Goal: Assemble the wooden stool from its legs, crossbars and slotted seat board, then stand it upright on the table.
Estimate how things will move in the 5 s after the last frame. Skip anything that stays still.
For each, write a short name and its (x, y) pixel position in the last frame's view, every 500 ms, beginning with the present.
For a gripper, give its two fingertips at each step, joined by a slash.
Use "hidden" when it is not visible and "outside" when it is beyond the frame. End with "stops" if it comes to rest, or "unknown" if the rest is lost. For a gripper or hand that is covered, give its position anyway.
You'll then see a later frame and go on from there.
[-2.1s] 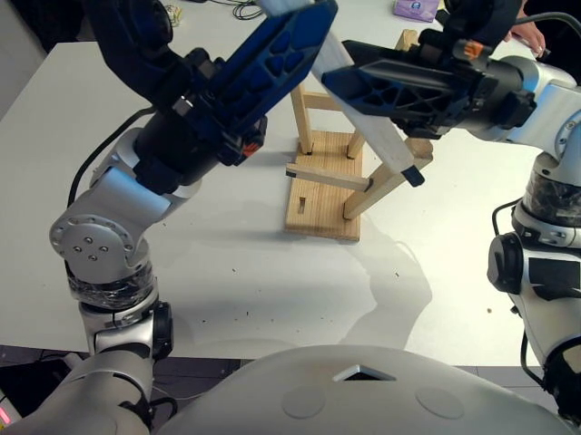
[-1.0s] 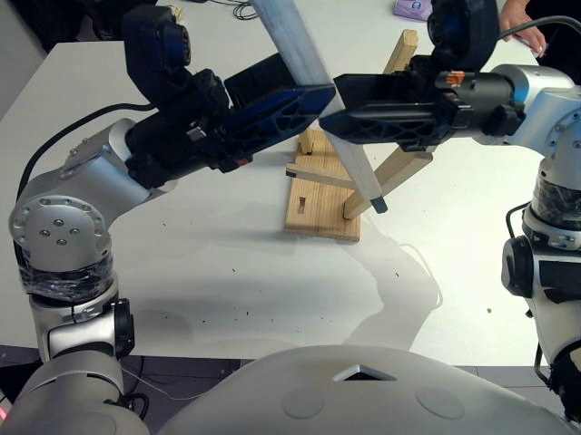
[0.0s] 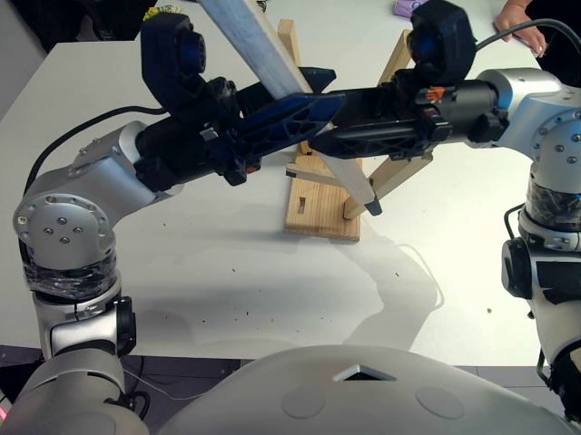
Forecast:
pale wooden stool leg: (290, 91) (283, 91) (281, 90) (241, 77) (204, 97) (197, 127) (218, 145) (246, 159) (264, 173) (265, 187) (263, 193)
wooden stool assembly: (339, 147) (339, 147) (339, 147) (339, 147) (347, 142) (352, 140) (352, 140) (352, 140) (352, 144) (351, 156) (349, 165)
left gripper: (345, 97)/(335, 73) (344, 106)/(333, 82) (334, 97)/(324, 73) (284, 72)/(275, 48) (252, 104)/(242, 75) (244, 142)/(233, 113) (257, 155)/(246, 130) (279, 164)/(268, 143) (293, 179)/(282, 157) (294, 199)/(287, 174) (295, 210)/(288, 183)
right gripper: (309, 142)/(322, 96) (308, 150)/(320, 102) (310, 143)/(318, 97) (346, 84)/(347, 43) outside (413, 5)/(434, 0) (402, 39)/(421, 26) (383, 97)/(399, 69) (373, 139)/(386, 101) (376, 154)/(387, 116) (386, 163)/(398, 127)

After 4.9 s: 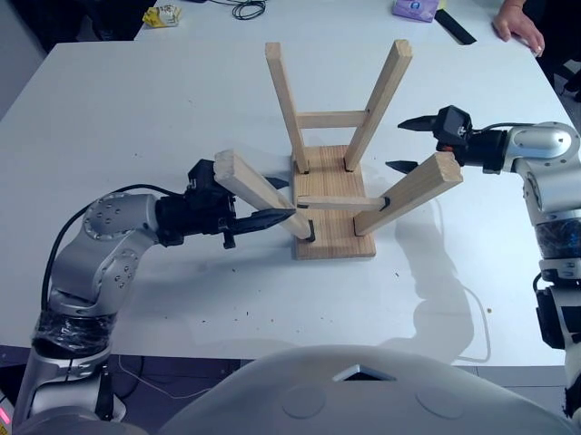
pale wooden stool leg: (265, 195) (255, 187) (265, 195) (257, 201) (251, 203) (249, 204) (250, 210) (253, 214) (255, 210) (251, 202) (254, 198)
wooden stool assembly: (349, 165) (349, 165) (349, 165) (345, 167) (340, 170) (337, 176) (337, 184) (340, 189) (342, 187) (336, 178) (337, 178)
left gripper: (296, 211)/(290, 184) (289, 204)/(281, 177) (298, 206)/(288, 179) (291, 214)/(283, 186) (285, 219)/(280, 191) (282, 224)/(281, 195) (282, 231)/(283, 202) (283, 237)/(286, 207) (285, 233)/(287, 204) (282, 224)/(283, 196) (284, 221)/(286, 193)
right gripper: (385, 163)/(398, 126) (389, 164)/(401, 129) (387, 144)/(398, 107) (386, 145)/(398, 109) (386, 150)/(398, 114) (385, 156)/(397, 120) (385, 161)/(398, 125) (385, 165)/(399, 129) (383, 167)/(397, 132) (381, 168)/(395, 134) (377, 179)/(391, 145)

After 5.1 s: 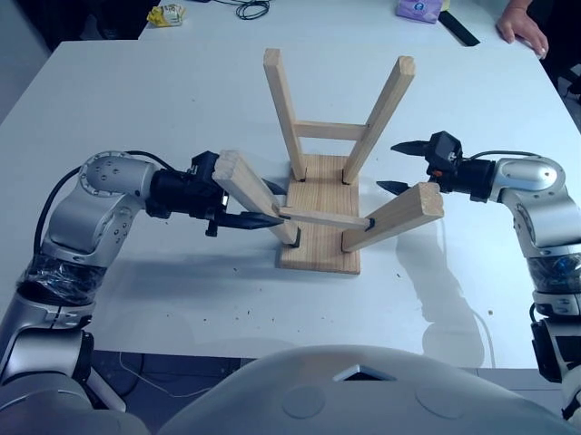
pale wooden stool leg: (255, 198) (263, 203) (263, 198) (260, 193) (260, 193) (260, 193) (258, 189) (252, 178) (247, 160) (243, 155) (239, 151)
wooden stool assembly: (338, 179) (344, 175) (344, 173) (341, 171) (340, 169) (340, 169) (337, 164) (328, 149) (314, 130) (308, 125) (304, 123)
left gripper: (284, 221)/(287, 193) (293, 225)/(293, 196) (292, 220)/(292, 192) (288, 215)/(290, 188) (288, 214)/(290, 187) (287, 214)/(289, 187) (285, 208)/(286, 182) (281, 196)/(280, 169) (275, 176)/(271, 151) (272, 169)/(268, 146) (270, 165)/(263, 142)
right gripper: (376, 182)/(390, 148) (374, 182)/(390, 149) (371, 182)/(388, 150) (368, 171)/(386, 139) (365, 161)/(385, 128) outside (442, 118)/(455, 85) (420, 188)/(431, 145) (369, 114)/(403, 83) (360, 130)/(393, 99) (354, 120)/(388, 92)

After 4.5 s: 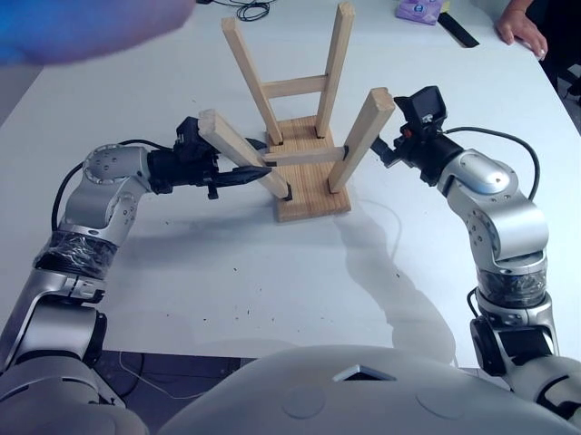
pale wooden stool leg: (243, 155) (239, 151) (236, 147) (235, 143) (249, 137) (266, 132) (281, 128) (282, 126) (312, 129) (332, 139) (309, 140)
wooden stool assembly: (308, 125) (304, 123) (300, 121) (299, 120) (310, 120) (322, 118) (330, 114) (330, 113) (355, 118) (375, 130) (356, 127)
left gripper: (272, 169)/(268, 146) (270, 165)/(263, 142) (268, 161)/(259, 139) (268, 157)/(258, 135) (277, 152)/(270, 130) (291, 147)/(286, 126) (303, 144)/(300, 124) (304, 141)/(300, 121) (331, 146)/(328, 127) (349, 160)/(347, 139) (328, 158)/(325, 138)
right gripper: (360, 130)/(393, 99) (354, 120)/(388, 92) (348, 110)/(382, 85) (347, 103)/(383, 83) (369, 111)/(412, 97) (391, 115)/(438, 105) (405, 114)/(451, 106) (403, 117)/(451, 110) (392, 135)/(438, 123) (416, 139)/(457, 110) (461, 117)/(499, 91)

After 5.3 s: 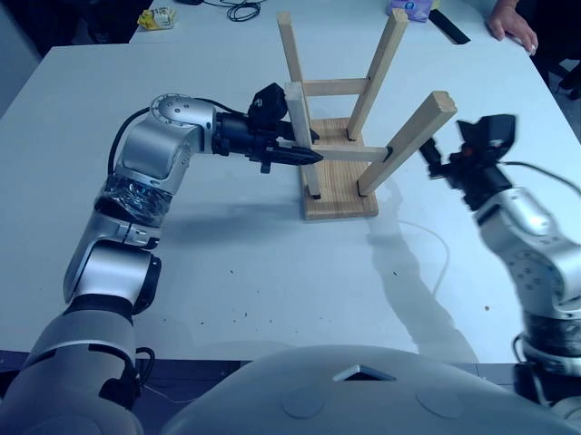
pale wooden stool leg: (303, 140) (291, 142) (273, 147) (265, 140) (272, 141) (276, 143) (276, 143) (276, 143) (277, 145) (274, 144) (272, 145)
wooden stool assembly: (351, 126) (340, 127) (326, 134) (311, 121) stops
left gripper: (323, 158)/(320, 138) (312, 160)/(309, 140) (295, 166)/(293, 146) (290, 154)/(281, 134) (282, 173)/(269, 151) (257, 158)/(233, 139) (250, 129)/(219, 126) (224, 111)/(207, 115) (235, 116)/(225, 121) (247, 120)/(239, 124) (249, 120)/(241, 124)
right gripper: (418, 130)/(457, 121) (497, 91)/(546, 94) (409, 118)/(444, 107) (376, 83)/(411, 72) outside (316, 106)/(333, 93) (325, 103)/(336, 97) (333, 56)/(341, 53) (324, 65)/(331, 61) (326, 14)/(334, 13) (318, 60)/(325, 58)

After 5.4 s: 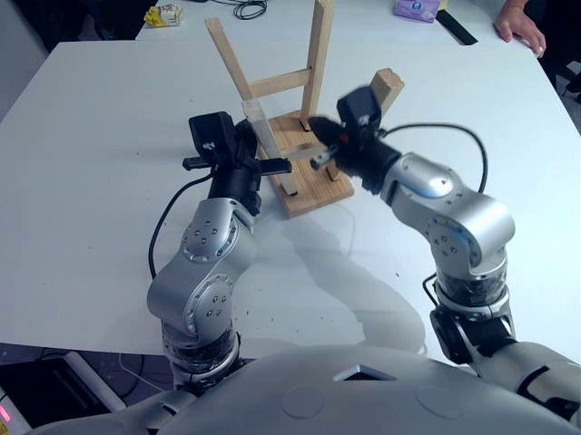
left gripper: (249, 119)/(241, 123) (247, 118)/(239, 122) (244, 119)/(236, 123) (240, 115)/(231, 120) (220, 33)/(209, 34) outside (237, 40)/(227, 44) outside (94, 107)/(86, 112) (194, 139)/(188, 138) (269, 163)/(264, 158)
right gripper: (309, 121)/(315, 117) (304, 134)/(310, 130) (292, 60)/(300, 57) (300, 95)/(306, 92) (358, 50)/(366, 47) outside (330, 40)/(339, 36) outside (426, 67)/(434, 63) (416, 96)/(424, 93) (409, 118)/(417, 115)

